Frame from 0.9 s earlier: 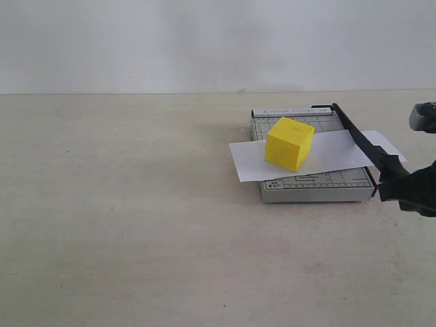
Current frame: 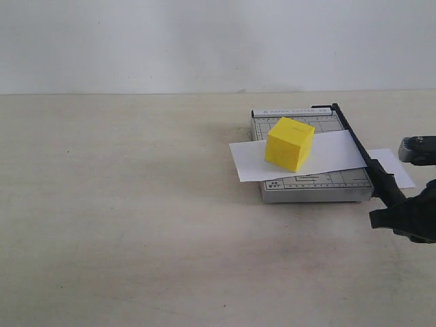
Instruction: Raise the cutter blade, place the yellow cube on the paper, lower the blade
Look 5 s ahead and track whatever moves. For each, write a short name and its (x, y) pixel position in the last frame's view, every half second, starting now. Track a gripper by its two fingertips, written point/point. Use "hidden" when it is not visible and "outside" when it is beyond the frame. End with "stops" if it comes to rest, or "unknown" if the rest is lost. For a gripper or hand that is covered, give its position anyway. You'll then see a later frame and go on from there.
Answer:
black cutter blade arm: (373, 168) (378, 164) (381, 161) stops
robot's right gripper: (408, 232)/(422, 231) (408, 228)/(423, 228) (409, 226)/outside (408, 214)/outside (407, 142)/outside outside outside outside outside outside outside

